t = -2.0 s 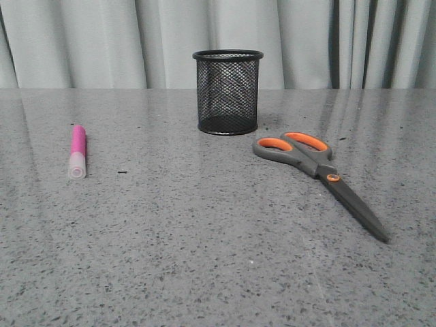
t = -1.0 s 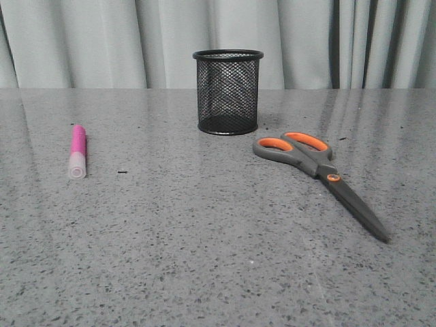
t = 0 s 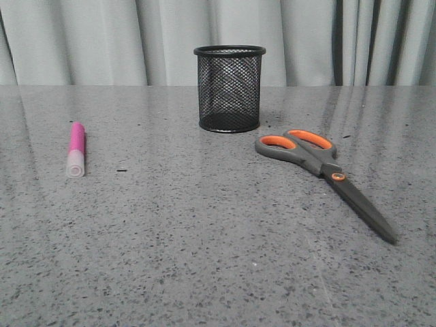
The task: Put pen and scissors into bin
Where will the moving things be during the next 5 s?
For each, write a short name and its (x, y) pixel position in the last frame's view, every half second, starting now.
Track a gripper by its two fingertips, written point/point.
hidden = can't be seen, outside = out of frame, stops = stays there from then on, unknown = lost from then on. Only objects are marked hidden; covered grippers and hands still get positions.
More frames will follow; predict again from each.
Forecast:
pink pen: (77, 151) (77, 151) (77, 151) (72, 151) (67, 152) (63, 151) hidden (226, 15) (229, 59) (229, 75) (229, 77)
left gripper: outside outside (54, 93)/(98, 81) (58, 108)/(94, 100) (63, 127)/(90, 123) (69, 142)/(89, 141) outside outside outside outside outside

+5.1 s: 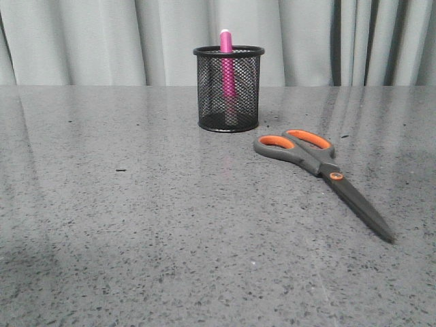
pink pen: (229, 77) (229, 77) (229, 77) (229, 77) (229, 77) (229, 77) (228, 77) (226, 77) (218, 76) stops
grey and orange scissors: (322, 172) (322, 172) (316, 173) (310, 174) (320, 110) (263, 4) (229, 18) (229, 42) (226, 52) stops
right gripper: outside (313, 114)/(357, 104) (307, 147)/(343, 140) (302, 181)/(328, 176) (315, 169)/(341, 165) outside outside (206, 22)/(223, 37) outside outside outside

